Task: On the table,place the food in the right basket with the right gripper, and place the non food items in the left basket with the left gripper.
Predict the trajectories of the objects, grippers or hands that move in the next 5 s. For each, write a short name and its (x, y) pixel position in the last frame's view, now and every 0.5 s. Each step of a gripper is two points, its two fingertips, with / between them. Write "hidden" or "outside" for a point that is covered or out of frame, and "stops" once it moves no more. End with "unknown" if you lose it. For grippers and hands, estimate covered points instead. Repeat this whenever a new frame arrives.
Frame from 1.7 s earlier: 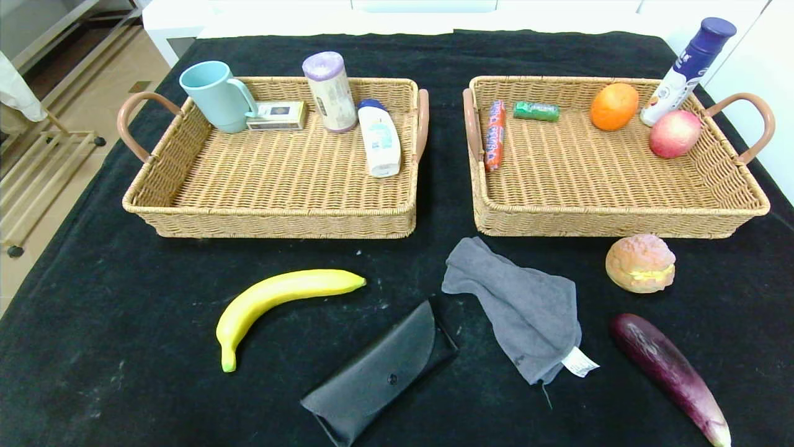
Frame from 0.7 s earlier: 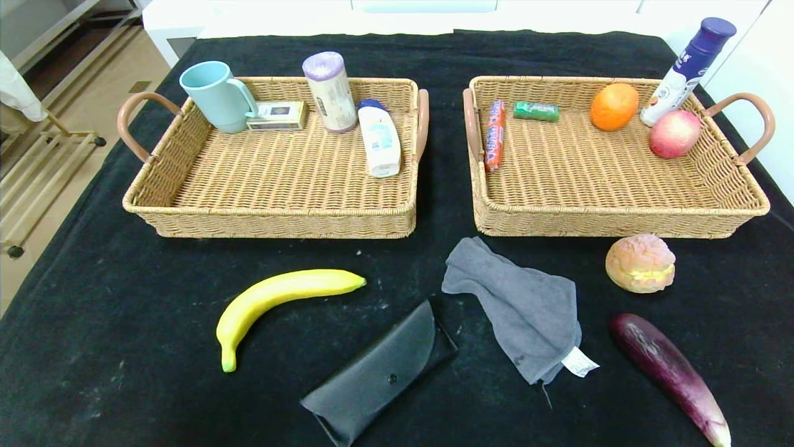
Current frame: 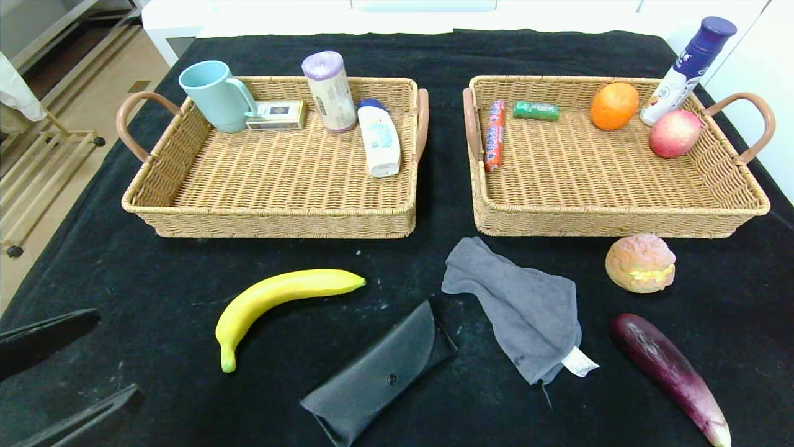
robot's left gripper: (95, 318)/(135, 394) (216, 273)/(260, 337) (236, 268)/(282, 327) (232, 270)/(277, 331) (233, 277)/(278, 341) (224, 275)/(269, 344) (208, 269)/(251, 343) (203, 268)/(245, 344) (202, 267)/(244, 344) (199, 266)/(240, 344) (197, 268)/(238, 348)
robot's right gripper: outside (706, 284)/(757, 253) (673, 290)/(723, 256) (667, 287)/(721, 256) (668, 265)/(742, 257) (660, 260)/(738, 269) (628, 265)/(703, 274) (618, 267)/(690, 275) (606, 261)/(675, 270) (602, 262)/(671, 270) (616, 268)/(652, 272)

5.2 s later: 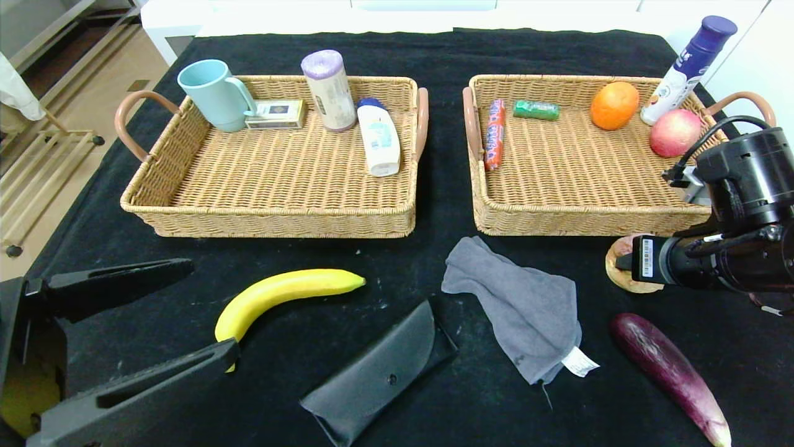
round bread bun: (639, 263) (639, 264) (669, 268) (703, 260) (698, 202) (638, 150) (593, 148) (581, 157) (569, 170) (545, 168) (520, 165)
robot's left gripper: (196, 268)/(237, 348) (197, 271)/(238, 352) (198, 272)/(240, 355) (200, 275)/(243, 359) (202, 278)/(244, 362) (202, 279)/(244, 362) (203, 279)/(245, 363) (203, 281)/(246, 366) stops
robot's right gripper: (618, 269)/(650, 273) (619, 271)/(650, 275) (635, 271)/(669, 274) (683, 271)/(722, 273) (679, 211)/(718, 214) (622, 152)/(657, 157) (576, 152)/(607, 155) (559, 155)/(595, 158) (552, 157)/(605, 161) (547, 159)/(607, 163) (575, 192)/(647, 188)

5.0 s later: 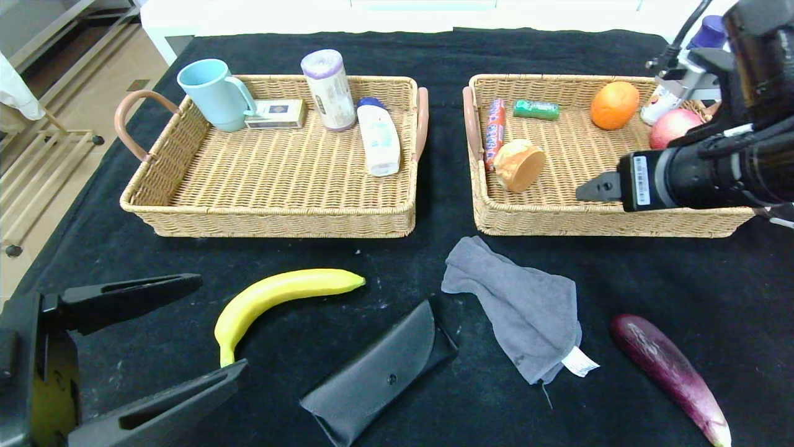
purple eggplant: (672, 374) (672, 374) (672, 374) (672, 374) (672, 374) (672, 374) (671, 374) (672, 374) (681, 365) (694, 317) (661, 243)
robot's right gripper: (575, 192)/(647, 188) (637, 287)/(717, 267) (643, 361)/(718, 332) (623, 375)/(695, 347) (614, 370)/(685, 347) (620, 367)/(678, 350) (632, 366)/(665, 356) (633, 368)/(666, 357) (641, 358)/(675, 347) (654, 305)/(691, 296) (633, 225)/(669, 225)

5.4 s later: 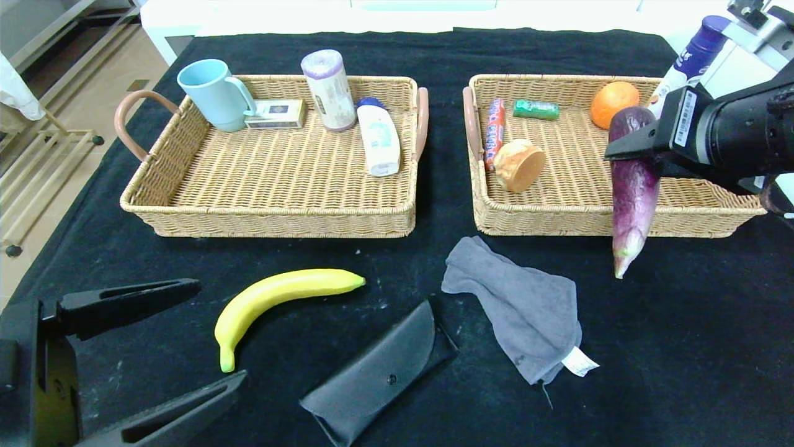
purple eggplant: (634, 184) (632, 138) (620, 121) (616, 121) (584, 155) (579, 154) (588, 155) stops
robot's right gripper: (610, 161)/(641, 175) (617, 112)/(641, 135) (606, 100)/(627, 123) (608, 101)/(628, 122) (602, 101)/(630, 129) (595, 98)/(633, 134) (601, 109)/(649, 143) (597, 153)/(656, 170) (593, 183)/(654, 193) (586, 226)/(647, 224) (569, 286)/(629, 263)

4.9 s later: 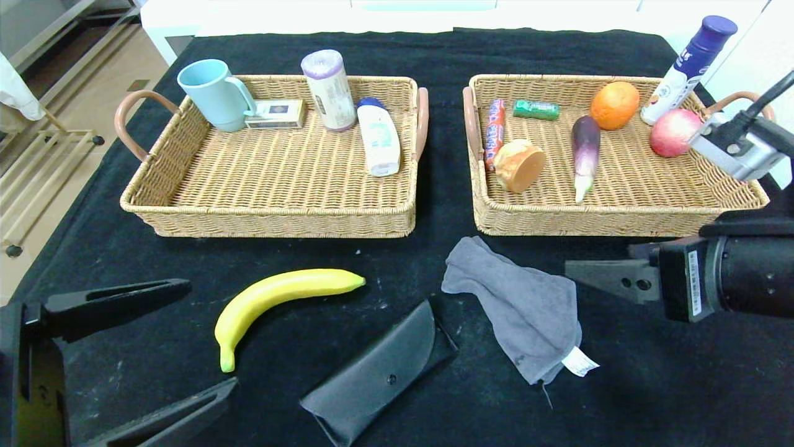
robot's left gripper: (193, 288)/(238, 386) (195, 290)/(239, 389) (198, 290)/(242, 388) (197, 286)/(243, 381) (203, 305)/(255, 389) (255, 307)/(314, 382) (284, 313)/(342, 393) (314, 313)/(371, 395) (334, 310)/(389, 386) (347, 319)/(400, 393) (353, 325)/(404, 398)
robot's right gripper: (572, 271)/(631, 253) (553, 317)/(613, 278) (510, 314)/(571, 266) (503, 342)/(561, 288) (515, 341)/(573, 290) (545, 315)/(604, 266) (564, 300)/(625, 251) (594, 281)/(655, 235) (627, 277)/(686, 228) (628, 282)/(686, 231) (611, 293)/(669, 242)

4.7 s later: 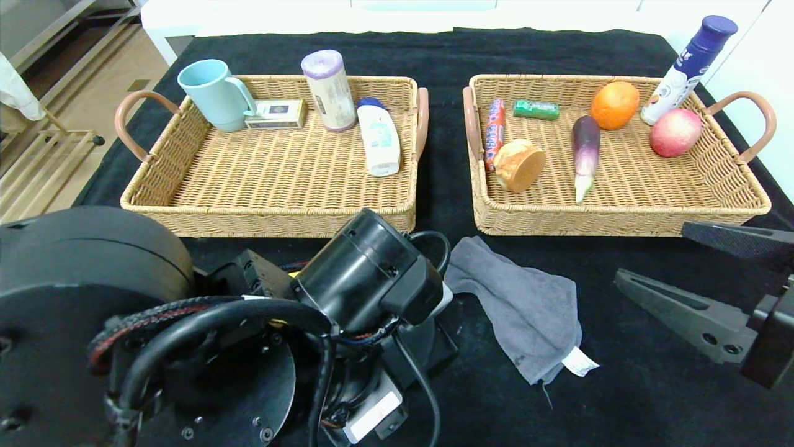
black glasses case: (380, 372) (380, 372) (380, 372) (380, 372) hidden hidden hidden hidden (342, 349) (317, 320) (292, 281)
robot's left gripper: (351, 321)/(403, 395) (353, 328)/(404, 401) (356, 335)/(406, 408) (358, 343)/(408, 415) (361, 354)/(398, 409) (368, 367)/(390, 400) (368, 369)/(390, 401) (364, 369)/(386, 402) (335, 354)/(360, 387) (309, 332)/(337, 365) (284, 290)/(315, 319)
robot's right gripper: (623, 285)/(682, 234) (605, 298)/(663, 247) (591, 311)/(649, 258) (580, 321)/(637, 267) (575, 326)/(631, 272) (571, 330)/(627, 276) (570, 333)/(625, 278) (580, 331)/(635, 270) (616, 311)/(670, 248) (611, 311)/(666, 249) (605, 315)/(660, 254)

